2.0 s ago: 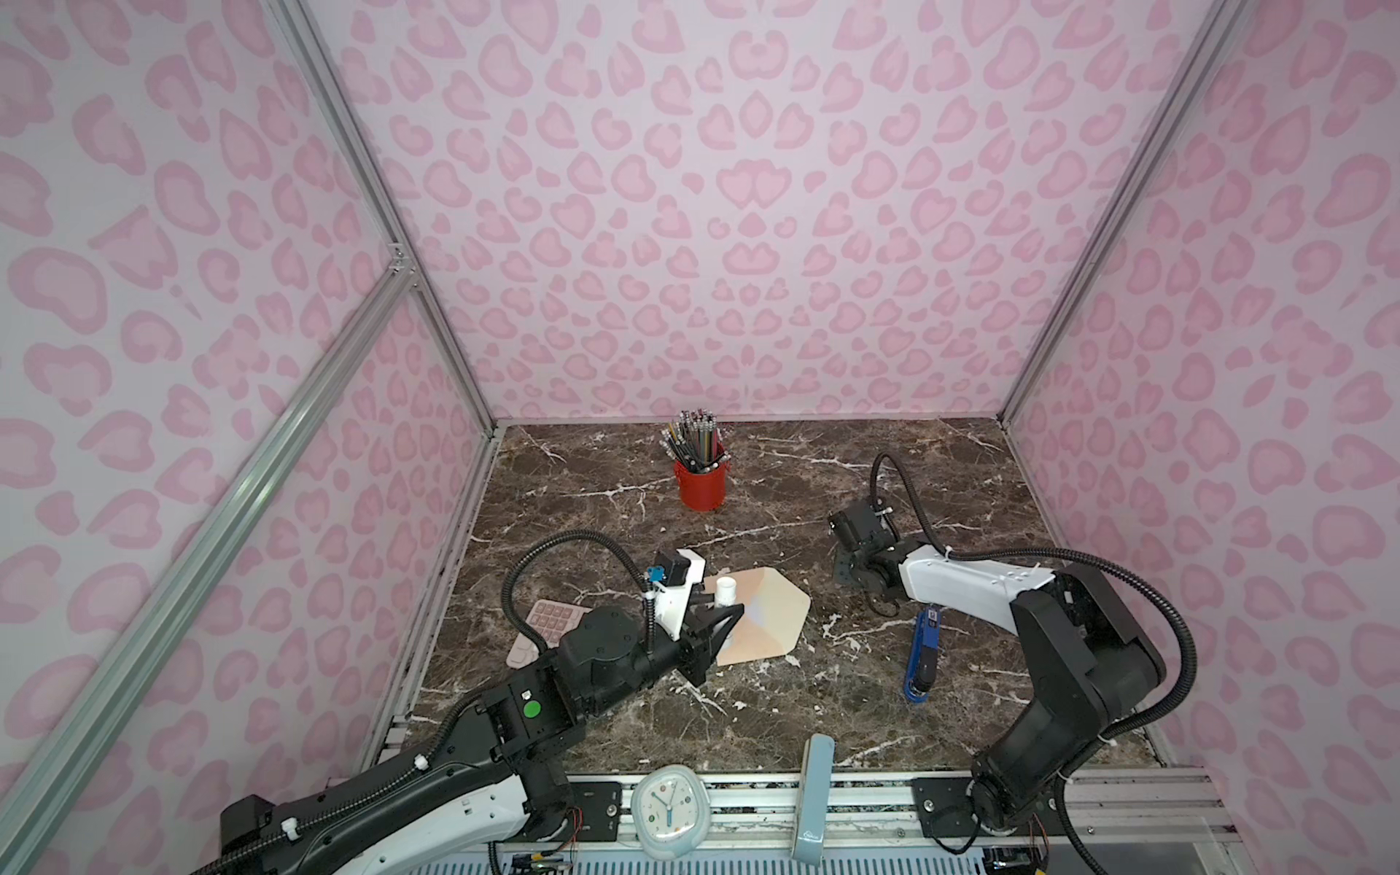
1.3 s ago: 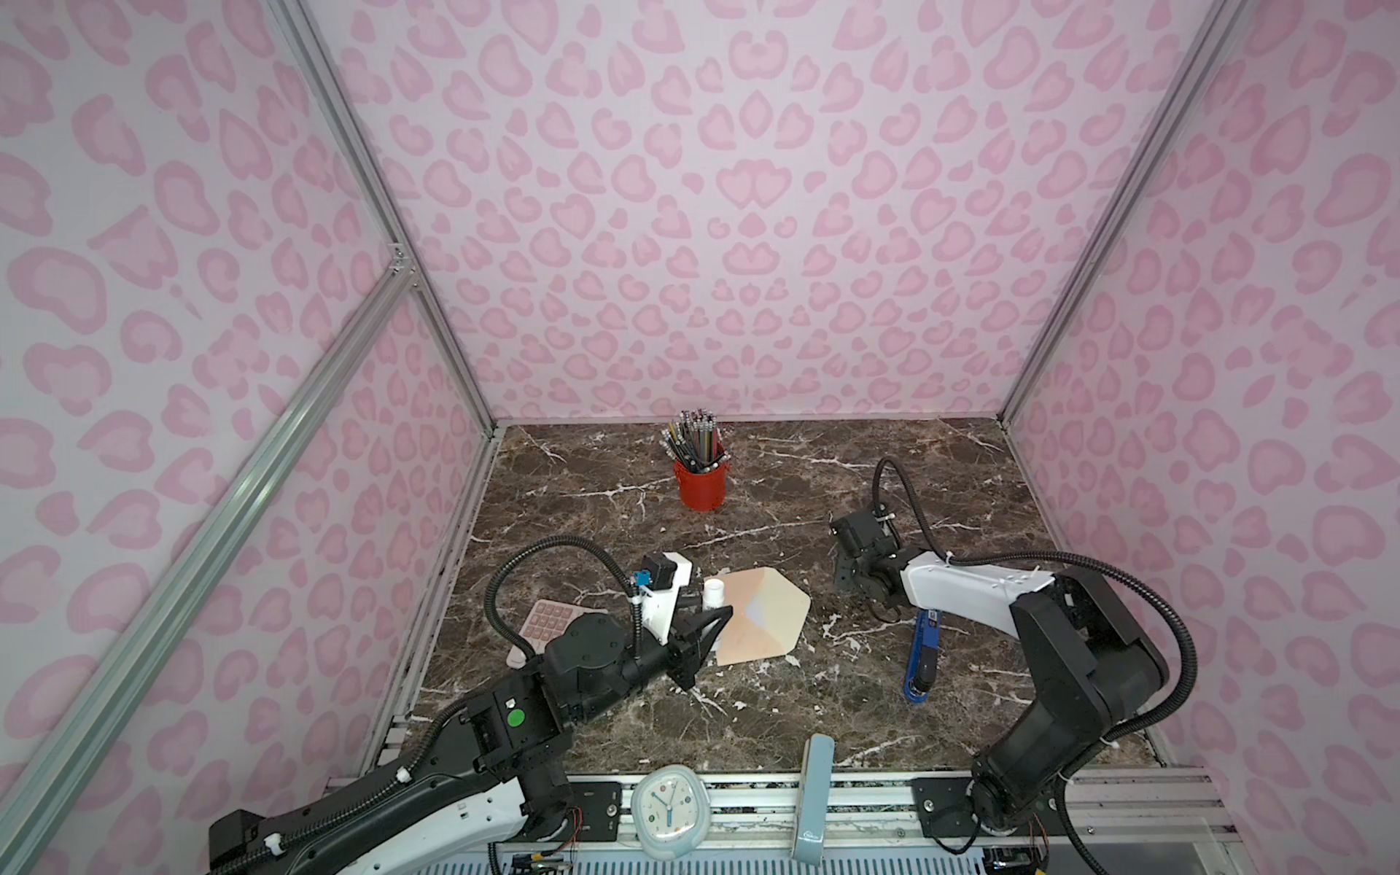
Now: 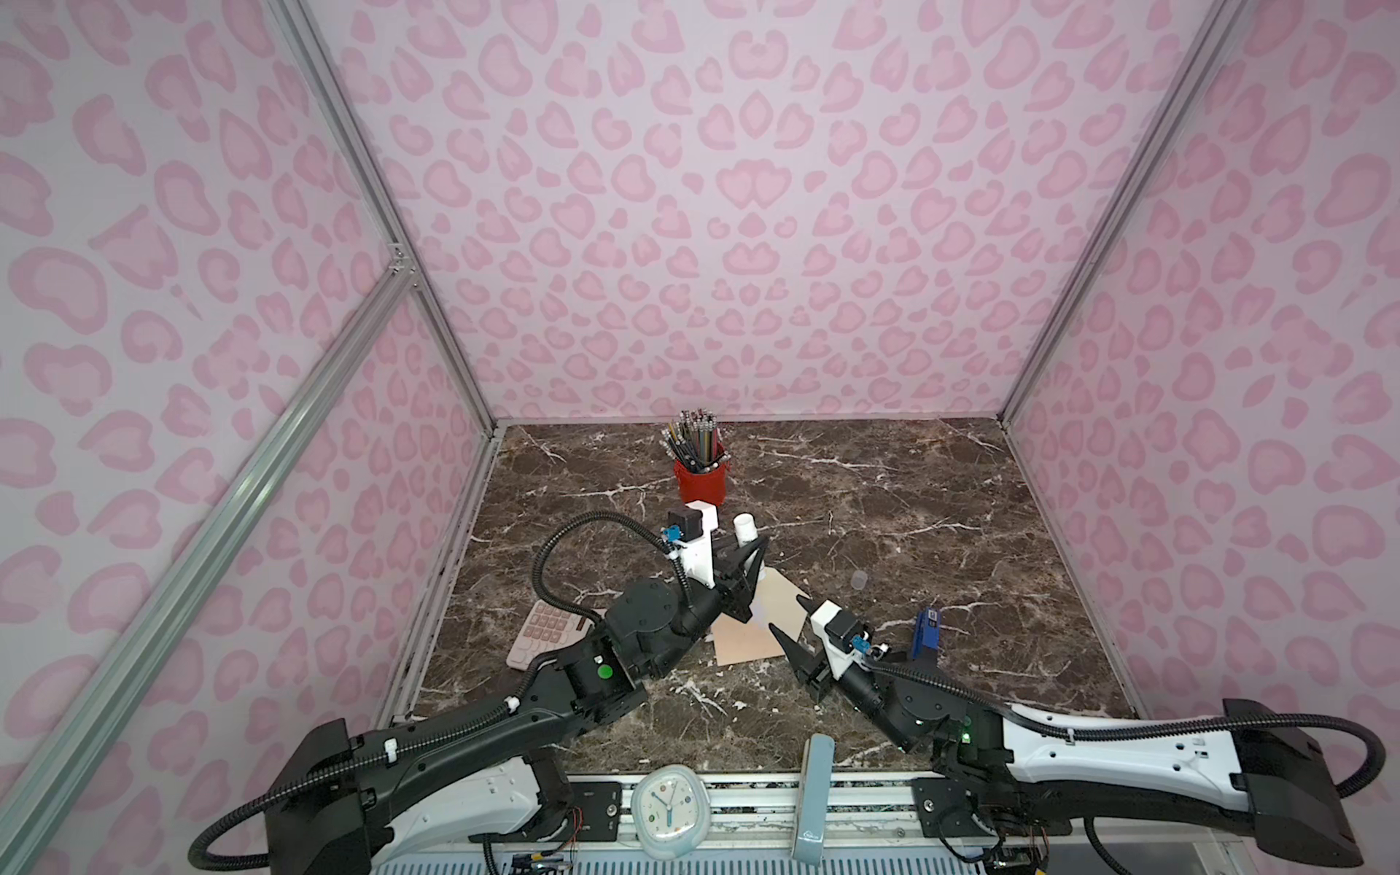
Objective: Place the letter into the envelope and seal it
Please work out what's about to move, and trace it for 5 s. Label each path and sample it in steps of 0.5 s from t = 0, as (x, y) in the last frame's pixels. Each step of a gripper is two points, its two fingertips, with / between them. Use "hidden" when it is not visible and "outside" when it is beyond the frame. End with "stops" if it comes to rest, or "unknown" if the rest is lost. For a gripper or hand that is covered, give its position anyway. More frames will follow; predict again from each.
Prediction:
white glue stick: (748, 540) (761, 540) (764, 540) (768, 540) (763, 568) (761, 595) (745, 556) (752, 542) (752, 542) (752, 544) (751, 560)
robot's left gripper: (752, 532)/(766, 537) (765, 532)/(779, 538) (770, 533)/(784, 538) (773, 532)/(786, 537) (776, 566)/(785, 577) (773, 588)/(780, 601) (748, 541)/(761, 548) (755, 531)/(770, 536) (754, 530)/(769, 535) (754, 530)/(768, 535) (759, 545)/(771, 555)
robot's right gripper: (772, 623)/(797, 599) (759, 588)/(787, 568) (762, 576)/(779, 564) (767, 570)/(779, 562) (765, 603)/(772, 592) (769, 622)/(781, 590) (750, 623)/(781, 585) (748, 583)/(782, 558) (744, 573)/(770, 554) (748, 567)/(760, 559) (748, 587)/(758, 575)

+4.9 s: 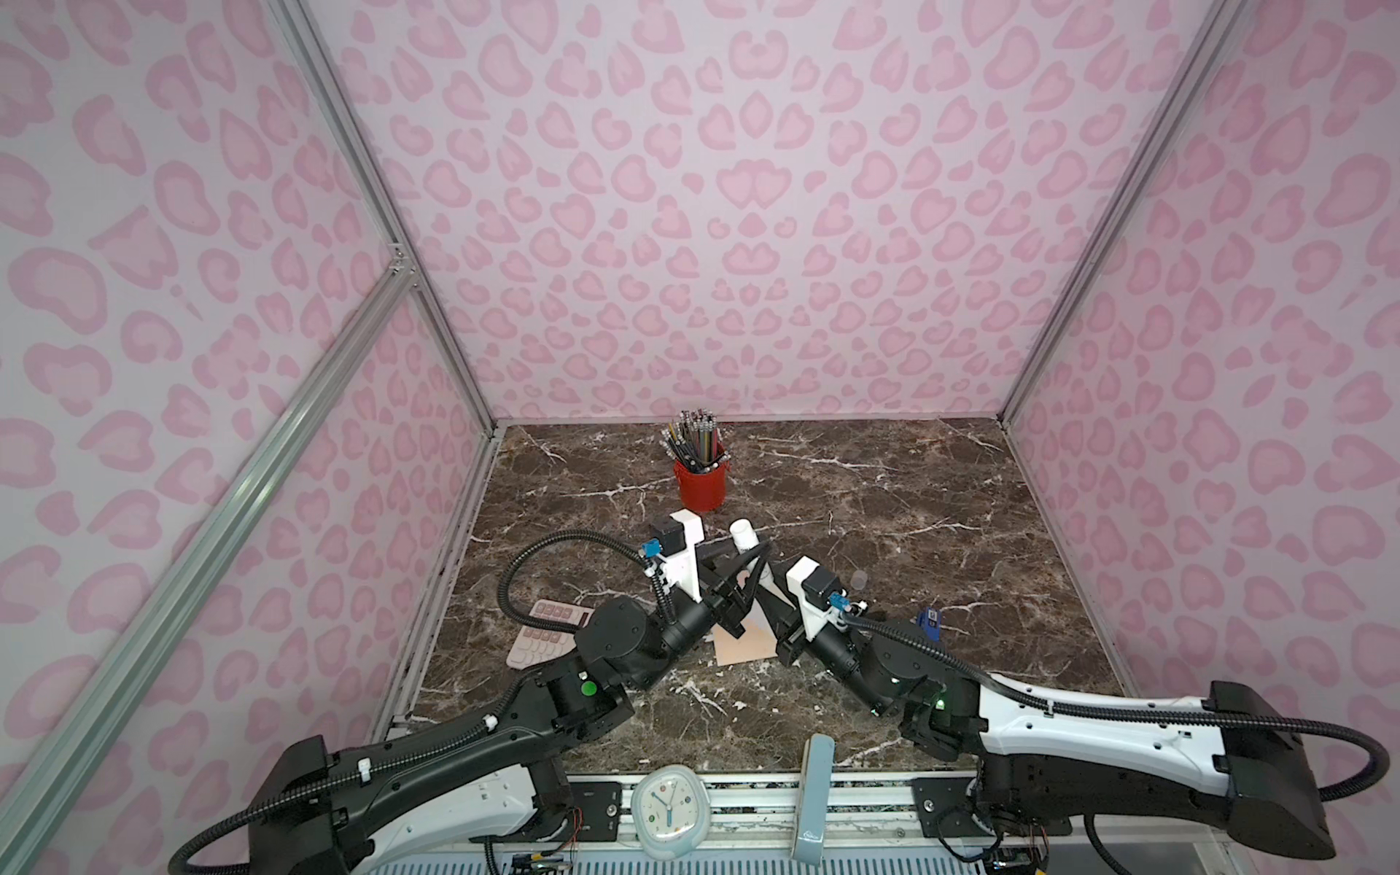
white glue stick: (750, 549) (752, 604) (727, 580) (721, 556) (734, 539) (739, 536) (741, 538) (745, 538) (756, 568) (761, 614) (737, 580)
robot's left gripper: (756, 537)/(768, 545) (765, 595)/(771, 611) (744, 572)/(755, 583) (717, 542)/(731, 545) (734, 525)/(747, 527) (738, 525)/(752, 527) (741, 527)/(754, 529) (747, 528)/(760, 530) (765, 554)/(774, 562) (774, 613)/(778, 628) (743, 568)/(754, 576)
robot's right gripper: (748, 578)/(759, 568) (747, 634)/(751, 620) (751, 647)/(768, 611) (739, 628)/(766, 596) (730, 592)/(762, 568) (736, 570)/(757, 557) (737, 565)/(756, 554) (744, 563)/(758, 555) (754, 590)/(764, 578) (761, 650)/(764, 636) (763, 659)/(783, 620)

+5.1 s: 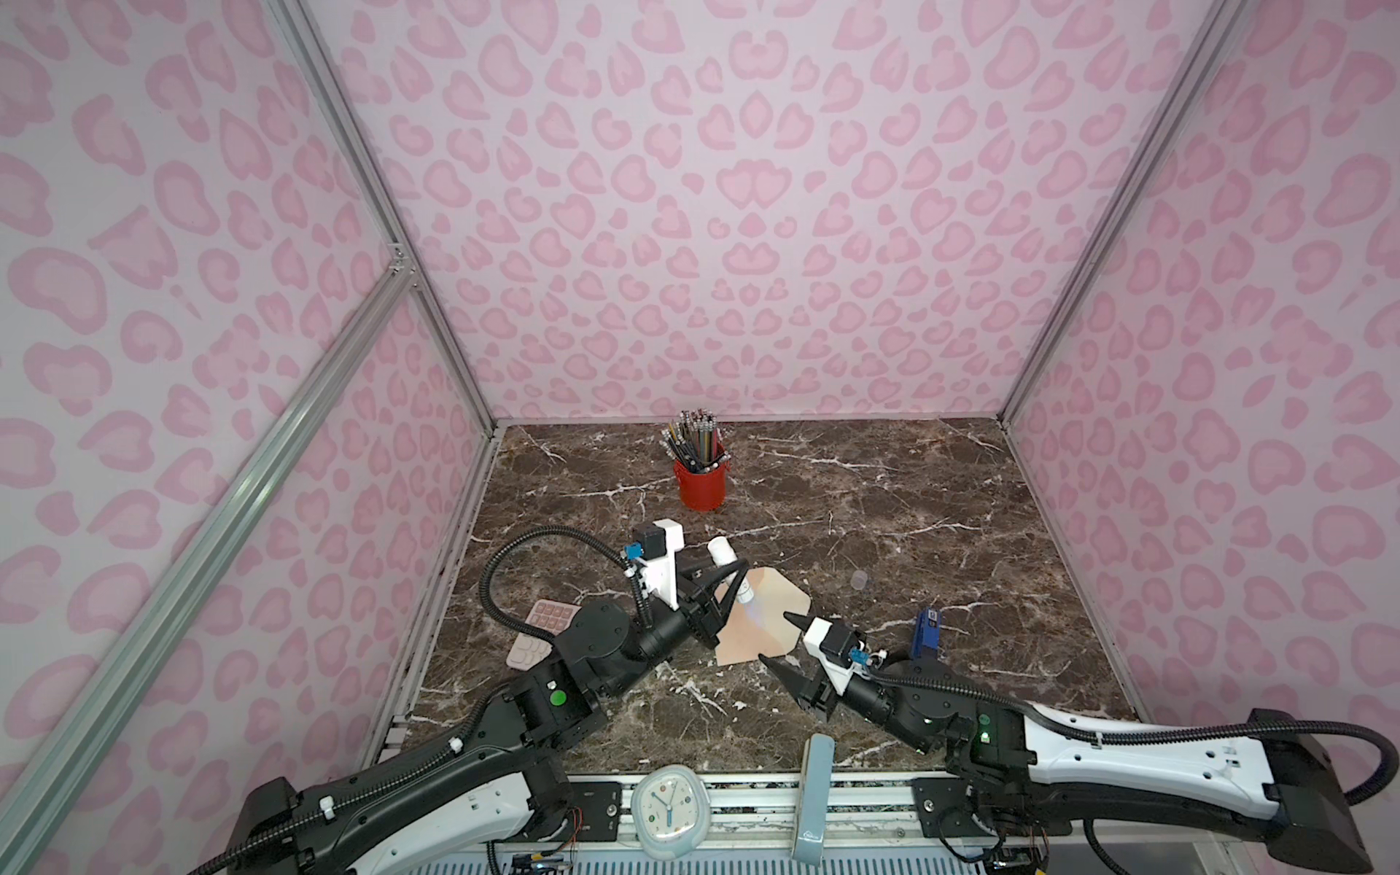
white glue stick: (731, 569) (733, 552) (751, 547) (755, 547) (755, 547) (757, 547) (763, 564) (766, 594) (765, 611) (745, 565) (742, 549)
robot's left gripper: (735, 556)/(747, 562) (734, 535)/(748, 538) (749, 536)/(763, 538) (753, 537)/(766, 539) (752, 536)/(766, 538) (755, 535)/(768, 538) (771, 553)/(782, 561) (782, 604)/(786, 620) (772, 598)/(779, 612) (738, 543)/(752, 548) (741, 536)/(755, 539)
robot's right gripper: (762, 652)/(785, 615) (745, 606)/(778, 578) (747, 577)/(775, 557) (749, 570)/(768, 557) (748, 572)/(767, 558) (754, 568)/(767, 559) (759, 584)/(769, 573) (765, 637)/(766, 623) (768, 639)/(776, 603) (742, 625)/(769, 587) (740, 580)/(765, 557)

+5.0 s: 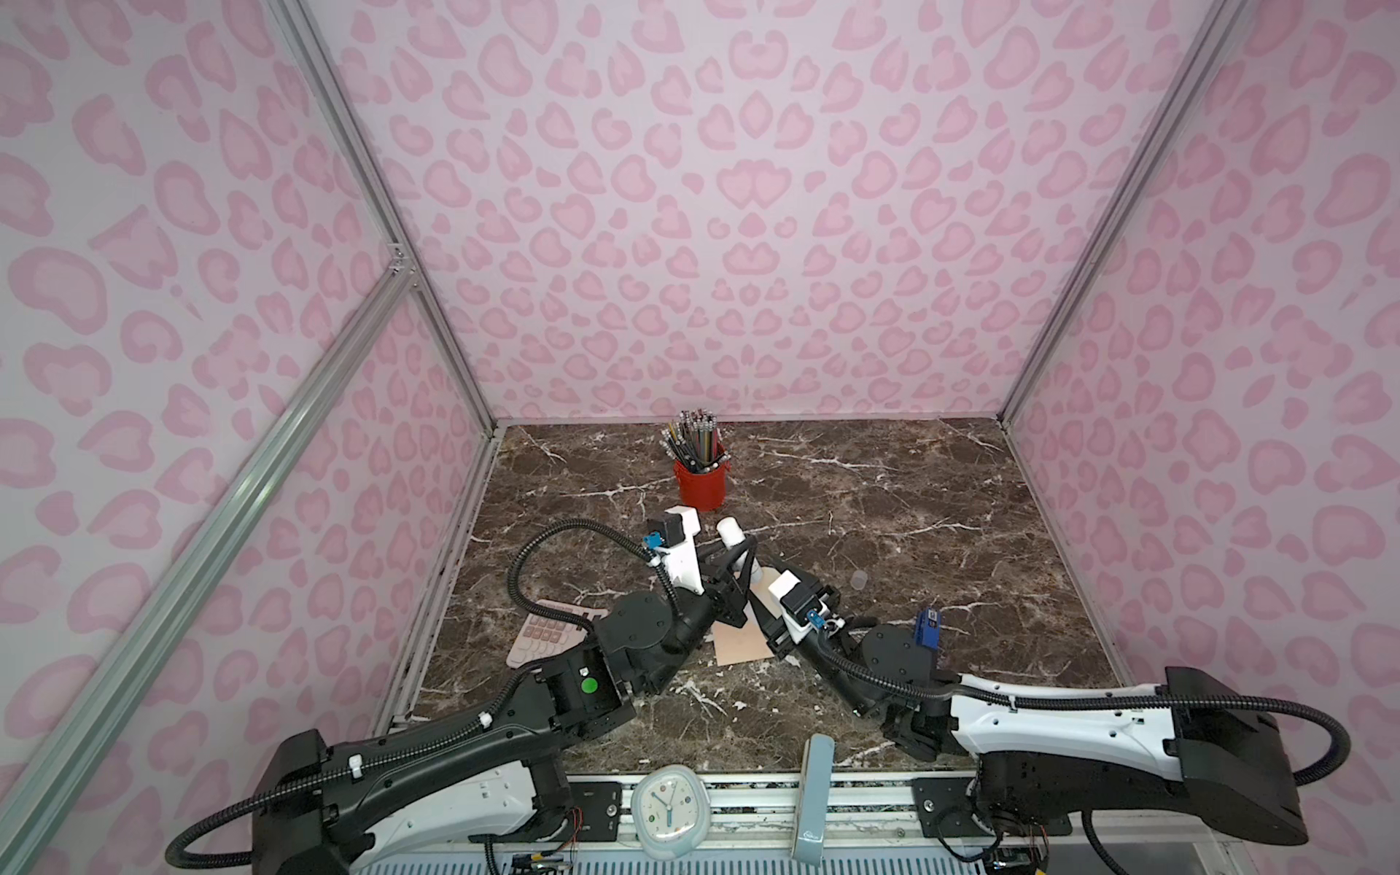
white glue stick: (742, 549) (746, 549) (746, 553) (740, 598) (730, 607) (713, 577) (720, 556) (717, 571) (715, 587) (716, 597) (731, 584)
robot's left gripper: (741, 536)/(755, 539) (744, 537)/(758, 540) (746, 541)/(760, 546) (750, 603)/(756, 618) (749, 617)/(755, 634) (715, 563)/(728, 569) (719, 543)/(733, 546) (722, 543)/(736, 545) (724, 551)/(736, 555) (729, 606)/(736, 618) (727, 605)/(735, 617)
robot's right gripper: (740, 580)/(765, 557) (743, 572)/(756, 560) (746, 574)/(756, 564) (740, 636)/(741, 623) (737, 655)/(736, 635) (724, 643)/(748, 599) (728, 592)/(751, 569) (728, 578)/(741, 566) (732, 582)/(742, 572) (769, 583)/(770, 582) (785, 612)/(794, 589)

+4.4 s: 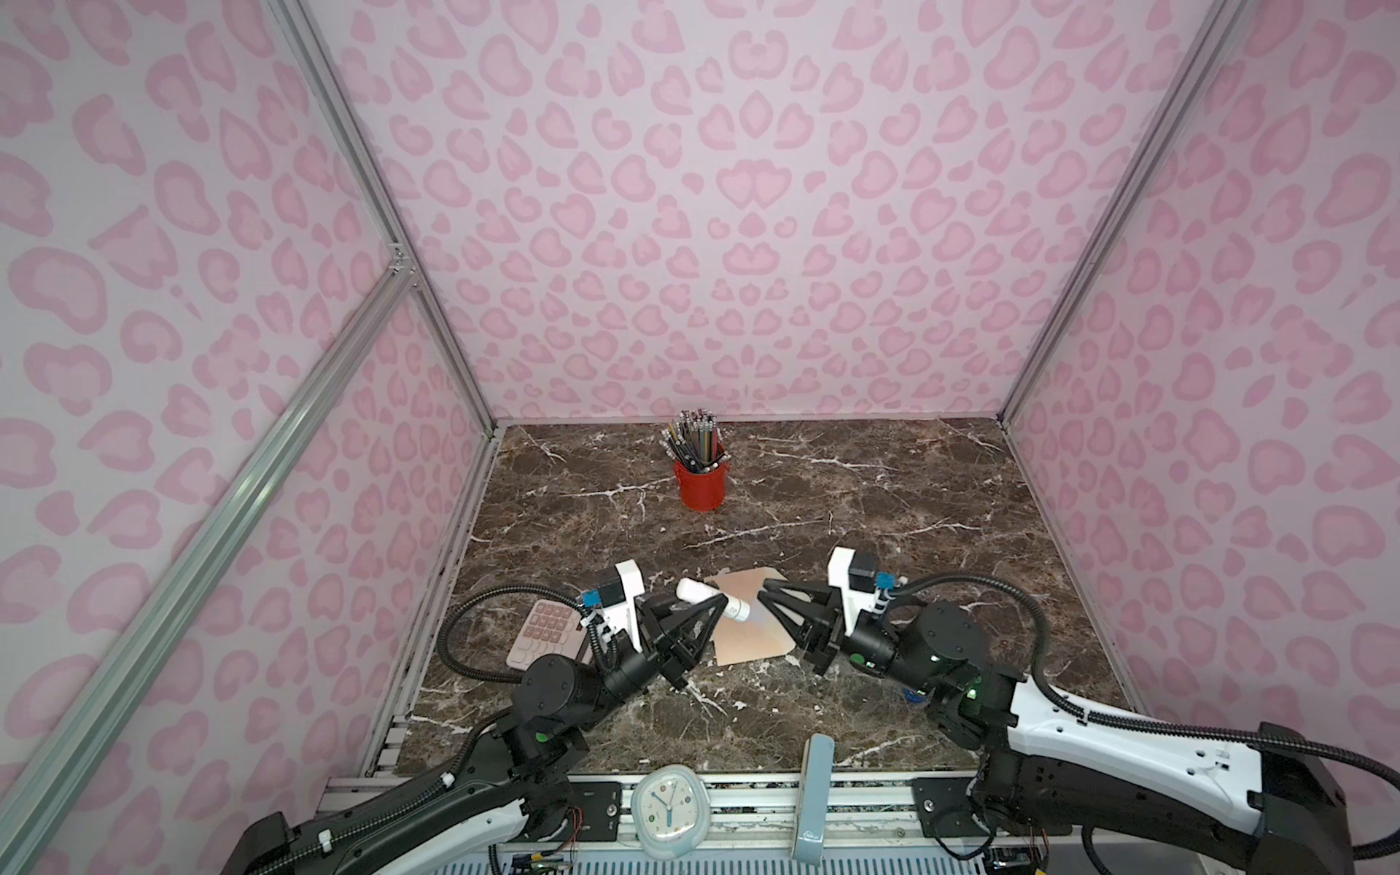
white glue stick: (713, 599) (728, 587) (742, 574) (757, 567) (771, 564) (779, 564) (786, 557) (791, 556) (796, 560) (803, 560) (812, 554)
robot's left gripper: (719, 588)/(727, 599) (730, 611)/(737, 624) (731, 567)/(739, 572) (764, 558)/(768, 560) (779, 558)/(781, 558) (788, 559)/(790, 558) (794, 555)/(797, 554) (799, 552)/(802, 551) (805, 566)/(809, 565) (795, 568)/(801, 568) (734, 564)/(753, 566)
robot's right gripper: (759, 594)/(764, 585) (783, 605)/(789, 588) (766, 650)/(786, 605) (771, 614)/(802, 571) (764, 592)/(789, 558) (765, 577)/(786, 552) (771, 565)/(789, 546) (779, 560)/(794, 545) (785, 562)/(792, 555) (791, 561)/(800, 553) (808, 552)/(817, 544)

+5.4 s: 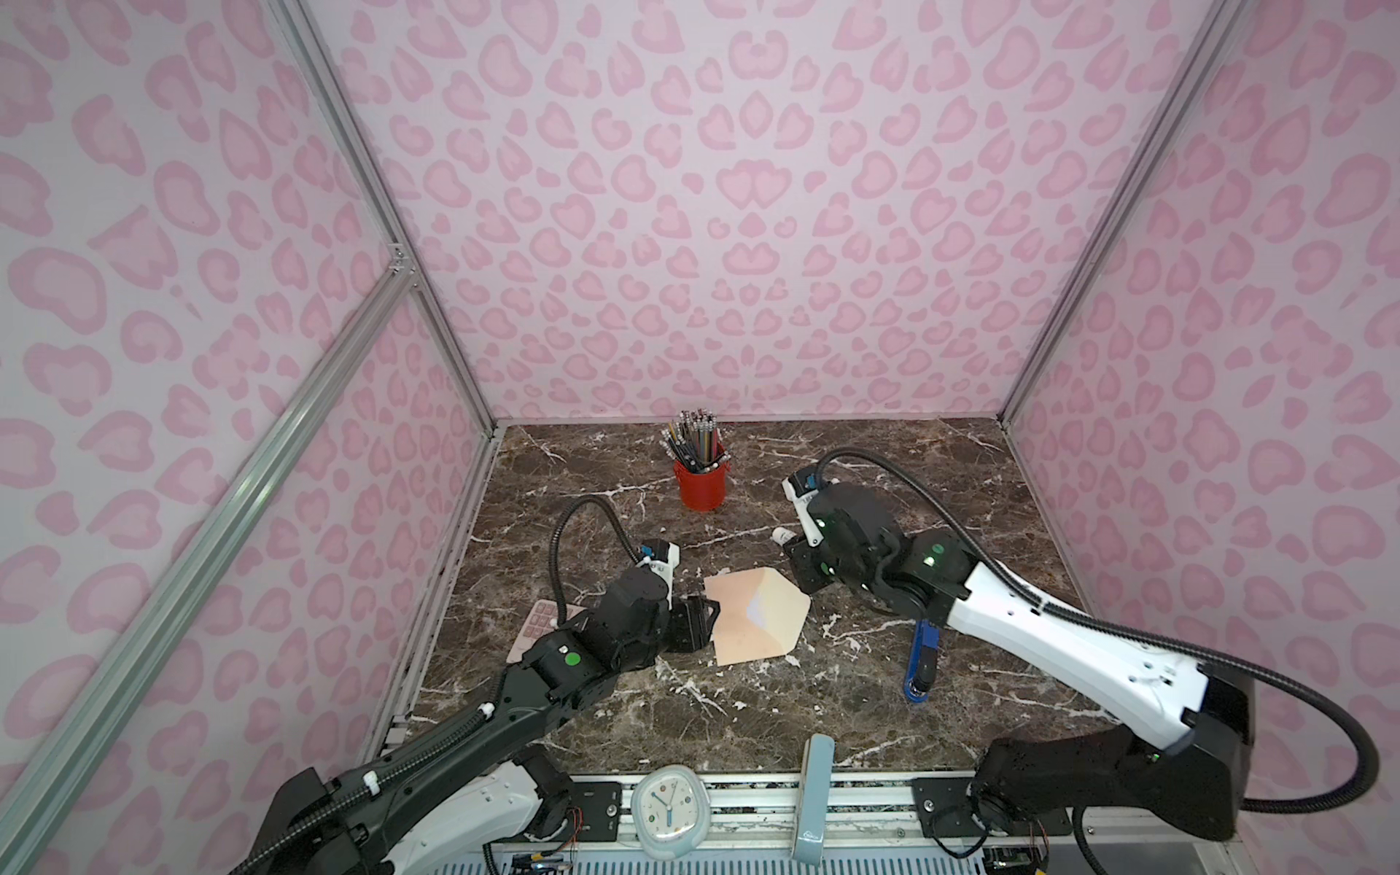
white glue stick: (794, 547) (770, 551) (750, 558) (739, 573) (739, 580) stops
robot's left gripper: (689, 606)/(718, 606) (697, 616)/(703, 615) (718, 599)/(719, 599) stops
robot's right gripper: (788, 547)/(798, 542) (767, 579)/(776, 576) (753, 587)/(763, 584) (741, 599)/(752, 596) (736, 604)/(746, 602) (736, 608)/(746, 605) (736, 611)/(745, 609) (740, 615)/(749, 612) (746, 614)/(755, 611) (744, 600)/(754, 597) (741, 601)/(751, 598)

